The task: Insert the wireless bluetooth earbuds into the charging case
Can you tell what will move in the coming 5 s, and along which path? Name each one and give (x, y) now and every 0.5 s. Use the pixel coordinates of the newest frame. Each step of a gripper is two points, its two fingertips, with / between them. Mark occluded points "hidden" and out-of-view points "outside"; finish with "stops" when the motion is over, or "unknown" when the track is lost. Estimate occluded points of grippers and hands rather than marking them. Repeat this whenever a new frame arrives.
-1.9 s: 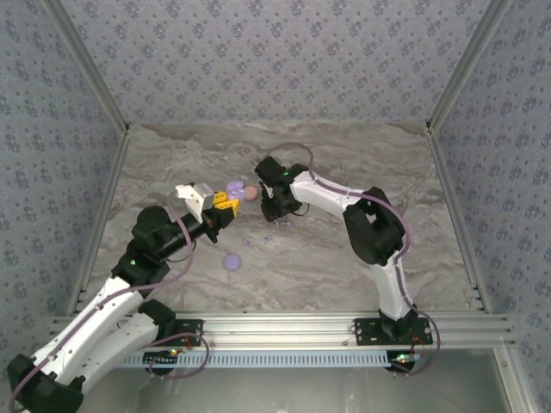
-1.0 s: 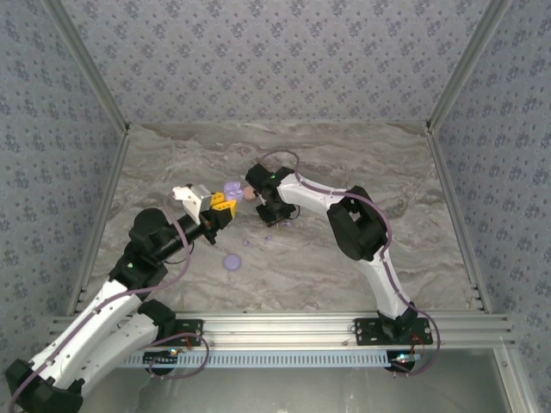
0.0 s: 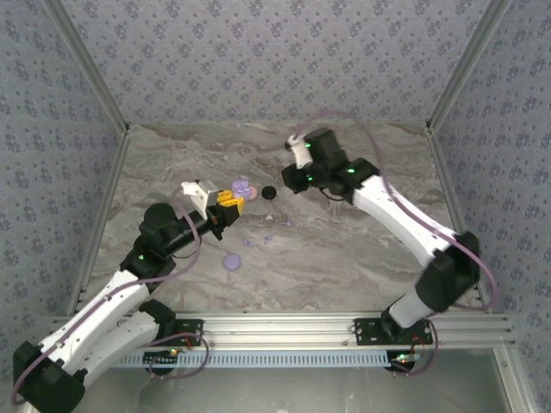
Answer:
purple charging case: (241, 190) (255, 192) (267, 193) (266, 193) (266, 193) (266, 193) (267, 193) (268, 192) (269, 190) (268, 185) (263, 185)
robot's left gripper: (239, 196)/(242, 199) (257, 195)/(259, 198) (265, 197)/(267, 200) (265, 197)/(267, 200) (265, 197)/(267, 200) (266, 198)/(267, 201) (267, 197)/(269, 200) (268, 196)/(269, 199) (269, 194)/(270, 197) (267, 190)/(269, 193) (252, 189)/(255, 192)
robot's right gripper: (284, 176)/(288, 175) (281, 171)/(284, 168) (267, 183)/(269, 179) (263, 185)/(265, 182) (263, 186)/(266, 182) (264, 187)/(267, 183) (265, 186)/(267, 182) (268, 186)/(270, 182) (267, 188)/(271, 182) (284, 175)/(295, 164) (292, 209)/(303, 207)

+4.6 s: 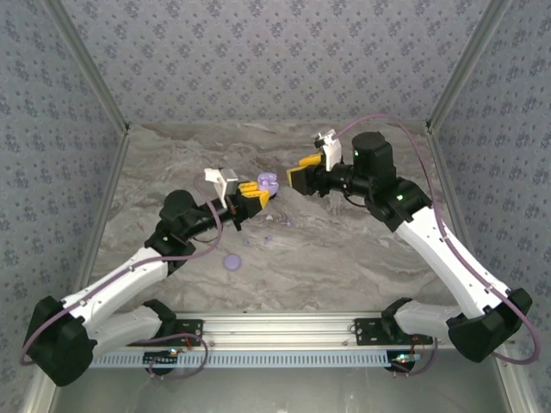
purple charging case: (268, 184) (261, 185) (255, 186) stops
purple earbud: (264, 184) (258, 185) (252, 186) stops
robot's left gripper: (265, 188)/(267, 192) (252, 190)/(254, 193) stops
robot's right gripper: (288, 173)/(300, 164) (291, 213)/(302, 211) (285, 223)/(294, 221) (284, 222)/(291, 220) (283, 223)/(291, 220) (279, 208)/(290, 204) (284, 213)/(294, 209) (284, 216)/(293, 212) (284, 221)/(294, 216) stops

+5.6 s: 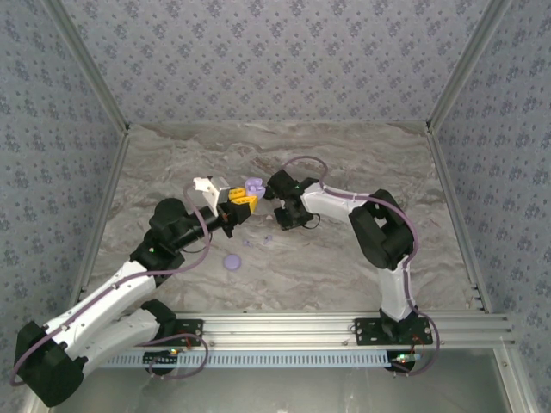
purple charging case: (255, 188) (257, 188) (269, 183) (278, 180) (278, 179) (278, 180) (278, 180) (278, 181) hidden hidden hidden
purple earbud: (251, 188) (254, 188) (266, 183) (275, 181) (275, 180) (275, 180) (275, 180) (275, 181) hidden hidden hidden
robot's left gripper: (252, 194)/(255, 197) (254, 192)/(256, 195) (267, 188)/(269, 191) (276, 186)/(279, 189) stops
robot's right gripper: (287, 225)/(293, 223) (288, 211)/(294, 209) (307, 162)/(313, 161) (292, 167)/(298, 166) (287, 170)/(293, 169) (284, 171)/(290, 170) (281, 174)/(287, 173) (280, 167)/(292, 165) (278, 175)/(296, 167) (267, 180)/(280, 170) (274, 182)/(286, 171)

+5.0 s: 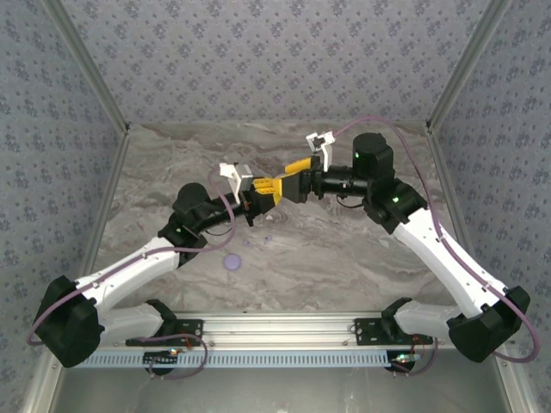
purple charging case: hidden (272, 180) (245, 196) (244, 206) (245, 214) stops
robot's left gripper: (279, 185)/(281, 188) (269, 183)/(271, 184) (241, 199)/(244, 199) (246, 215)/(249, 214) (235, 216)/(247, 212) (203, 193)/(221, 186) (180, 209)/(197, 195) (179, 211)/(196, 197) (179, 211)/(195, 197) (179, 212)/(195, 198) (184, 209)/(200, 197)
robot's right gripper: (274, 182)/(286, 171) (313, 170)/(338, 167) (335, 175)/(356, 184) (335, 175)/(356, 184) (326, 183)/(349, 188) (278, 229)/(303, 218) (229, 265)/(250, 245) (229, 273)/(246, 253) (228, 271)/(243, 255) (231, 266)/(242, 254) (245, 246)/(255, 236)

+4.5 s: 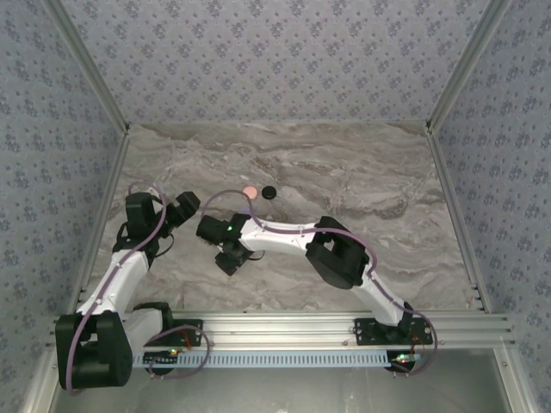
purple charging case: hidden hidden hidden hidden hidden hidden hidden (278, 194) (275, 192) (259, 190) (243, 189)
robot's left gripper: (179, 212)/(195, 198) (184, 210)/(199, 197) (215, 194)/(229, 190) (250, 187)/(260, 195) (271, 188)/(277, 196) (276, 195)/(280, 200) (277, 196)/(279, 199) (277, 195)/(278, 198) (276, 195)/(277, 199) (266, 194)/(268, 197) (240, 191)/(243, 195)
robot's right gripper: (231, 266)/(242, 254) (244, 249)/(254, 239) (269, 210)/(279, 198) (276, 201)/(286, 186) (275, 202)/(284, 188) (274, 204)/(283, 189) (282, 208)/(302, 177) (287, 195)/(305, 173) (289, 183)/(306, 167) (296, 179)/(315, 165) (264, 222)/(280, 217)

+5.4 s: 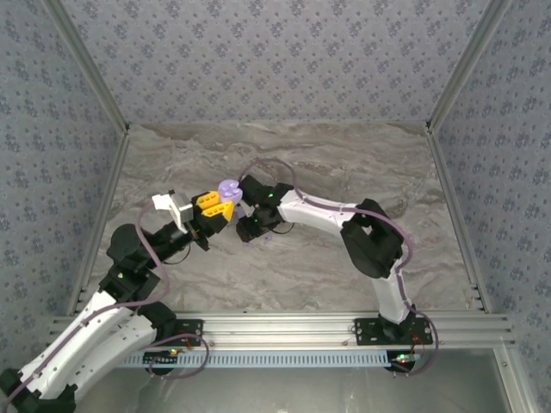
purple charging case: (230, 193) (229, 193) (232, 192) (235, 191) (246, 190) (266, 187) (270, 186) (270, 186) stops
robot's left gripper: (230, 196)/(233, 201) (229, 197)/(232, 201) (230, 197)/(233, 201) (233, 197)/(236, 201) (244, 192)/(247, 196) (266, 190)/(268, 193) (269, 188)/(272, 191) (269, 188)/(272, 191) (269, 188)/(272, 191) (270, 184)/(272, 187) (270, 182)/(272, 186)
robot's right gripper: (245, 235)/(257, 228) (243, 246)/(253, 239) (244, 245)/(252, 239) (248, 243)/(253, 239) (283, 186)/(289, 184) (288, 171)/(294, 168) (270, 179)/(274, 176) (266, 180)/(271, 177) (267, 178)/(271, 175) (266, 172)/(271, 169) (266, 171)/(270, 168)

